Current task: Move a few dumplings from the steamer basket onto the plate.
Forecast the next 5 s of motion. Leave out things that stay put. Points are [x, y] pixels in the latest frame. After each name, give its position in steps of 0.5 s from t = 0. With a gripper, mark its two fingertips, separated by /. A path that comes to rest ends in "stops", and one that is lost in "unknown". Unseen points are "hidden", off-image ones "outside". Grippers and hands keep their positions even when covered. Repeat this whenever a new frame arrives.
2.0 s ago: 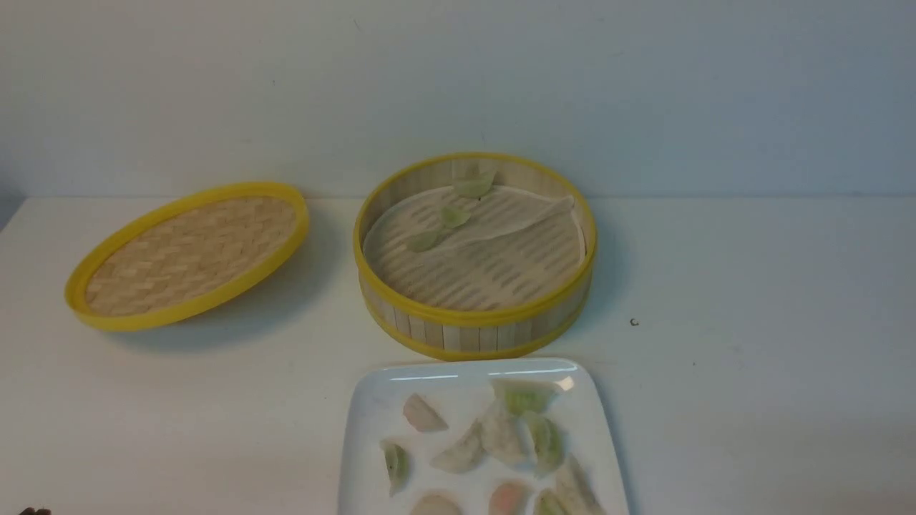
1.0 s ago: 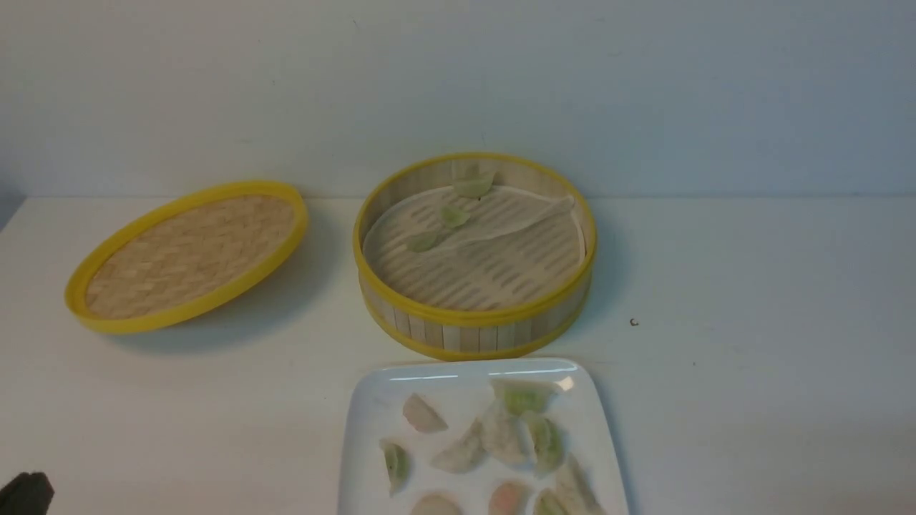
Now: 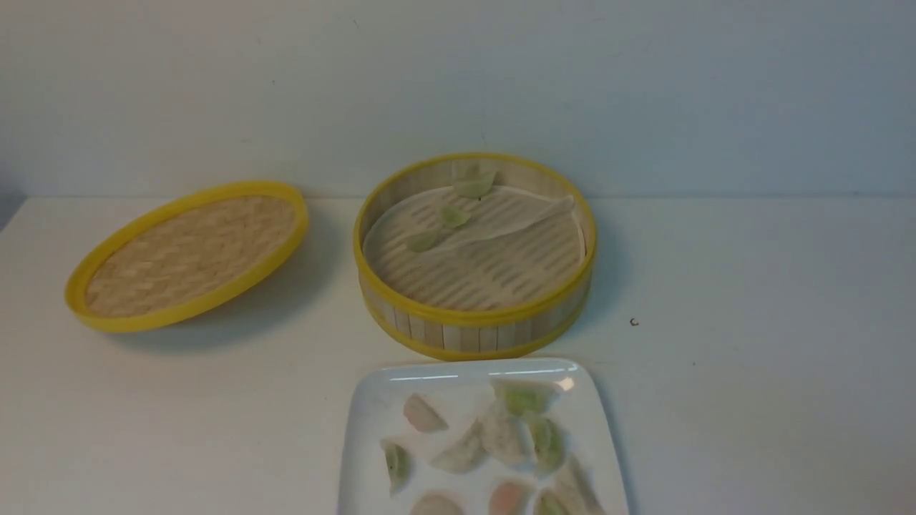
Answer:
small green dumpling: [424, 240] [424, 240] [424, 240] hidden hidden hidden hidden hidden hidden hidden [418, 110]
robot's left gripper: outside [226, 263]/[226, 263] [412, 185]/[412, 185] [417, 229]/[423, 232] [412, 231]/[439, 248] [413, 212]/[426, 220] [429, 214]/[442, 221] [417, 223]/[451, 241] [408, 238]/[439, 257] [432, 253]/[444, 261] [413, 119]/[430, 126]

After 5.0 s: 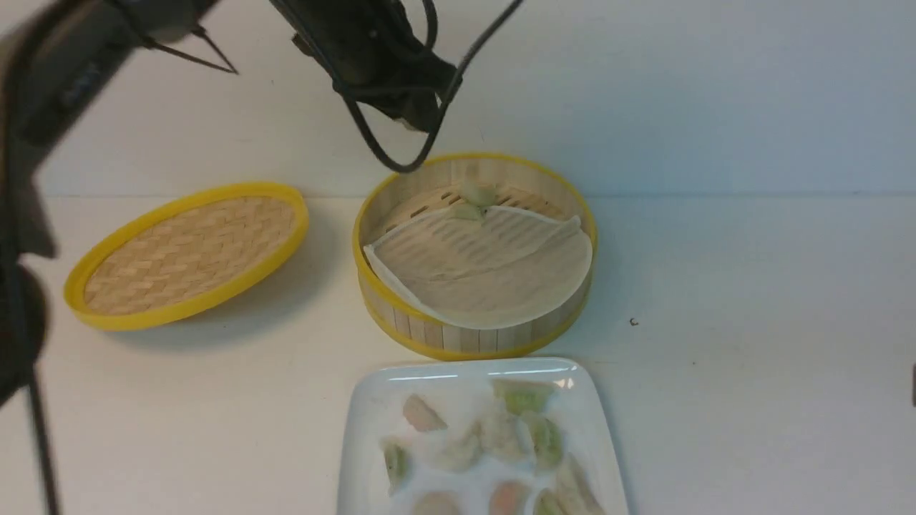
small green dumpling: [418, 110] hidden hidden [401, 485] stops
small green dumpling: [467, 212] [467, 212] [467, 212] [467, 212] [467, 212] hidden hidden hidden [421, 1] [406, 266] [399, 403]
robot's left gripper: [413, 119]/[430, 126] [392, 438]/[410, 453] [420, 385]/[463, 421] [438, 136]/[438, 136] [459, 168]/[479, 179] [453, 203]/[487, 221] [469, 205]/[476, 209] [464, 137]/[473, 142] outside [377, 257]/[389, 263] [390, 411]/[401, 418]
robot's right gripper: outside outside outside outside outside outside outside outside [849, 106]/[849, 106] [644, 50]/[644, 50] [521, 159]/[522, 159]

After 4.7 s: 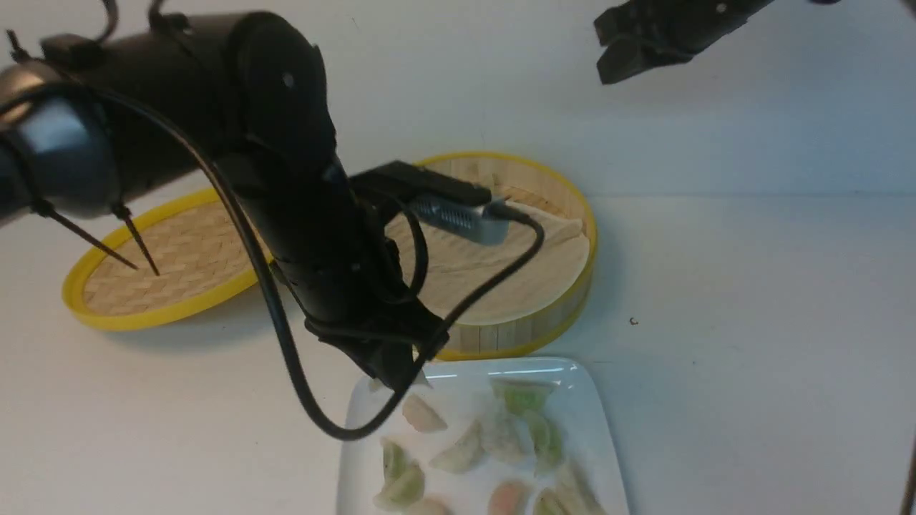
small green dumpling: [399, 379] [399, 419] [399, 419] [398, 422] [420, 470] [425, 482] stops
large pale green dumpling: [477, 189] [477, 189] [477, 189] [477, 189] [477, 187] [477, 186] [479, 187] [482, 187] [499, 190] stops
robot's left gripper: [385, 364]/[396, 371] [389, 414]/[400, 420] [388, 415]/[399, 421] [384, 413]/[395, 420] [385, 331]/[433, 359] [433, 96]/[434, 97] [460, 161]/[460, 162] [472, 180]/[481, 187] [477, 177]/[502, 196] [479, 166]/[505, 184] [479, 181]/[500, 205]
robot's right gripper: [599, 76]/[600, 76] [505, 176]/[505, 175] [487, 189]/[501, 180] [487, 209]/[504, 194] [545, 124]/[558, 120] [694, 113]/[694, 113] [731, 200]/[731, 200] [713, 196]/[713, 196] stops

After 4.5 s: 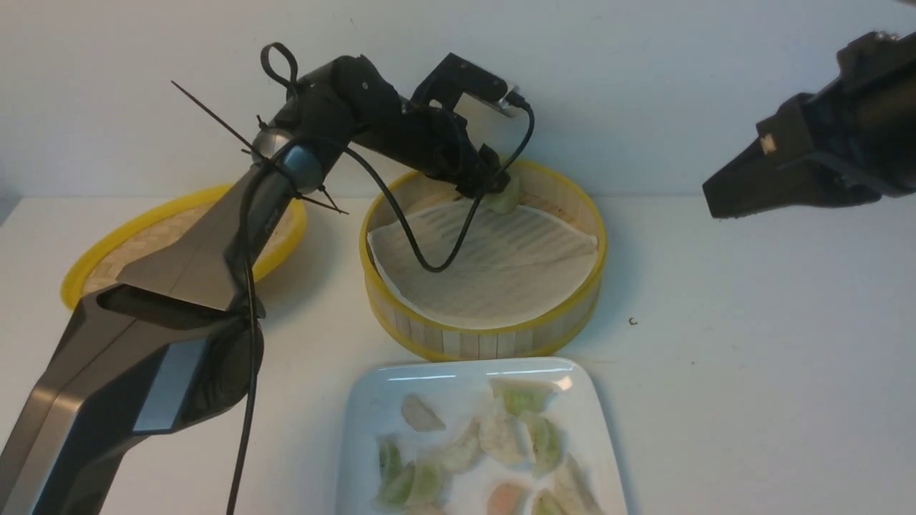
large pale green dumpling: [499, 192] [501, 193] [502, 195] [502, 196] hidden [471, 126] [473, 314] [476, 477] stops
robot's left gripper: [479, 166]/[505, 184] [479, 181]/[500, 205] [488, 184]/[504, 211] [505, 198]/[508, 204] [474, 151]/[479, 157] [458, 129]/[467, 134] [472, 463]/[480, 472] [472, 448]/[507, 484] [457, 340]/[457, 340] [315, 410]/[315, 410] [270, 467]/[270, 467]
robot's right gripper: [716, 197]/[716, 197] [716, 197]/[716, 197] [716, 197]/[716, 197] [719, 198]/[720, 198] [720, 199]/[720, 199] [734, 191]/[734, 191] [745, 188]/[745, 188] [764, 178]/[764, 177] outside outside outside

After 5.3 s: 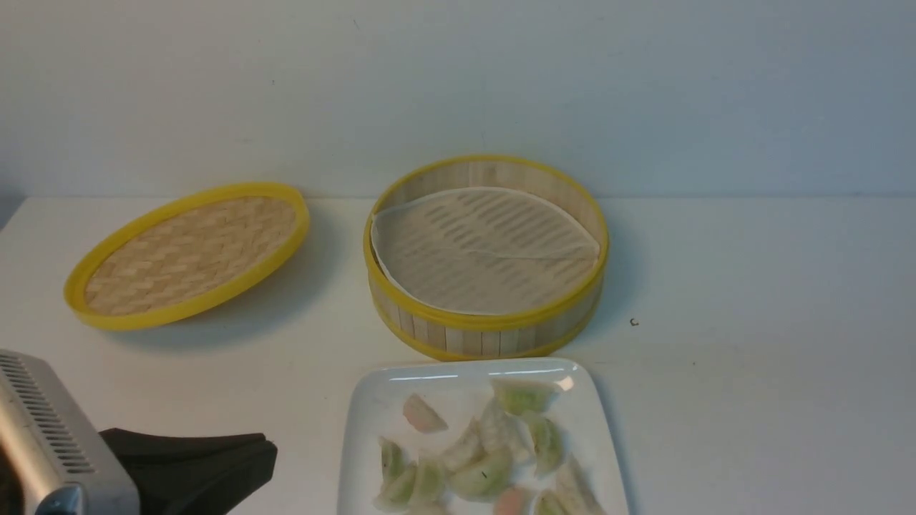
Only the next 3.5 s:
robot's left gripper: [270, 465]/[270, 465] [218, 411]/[218, 411] [62, 499]/[62, 499] outside stops

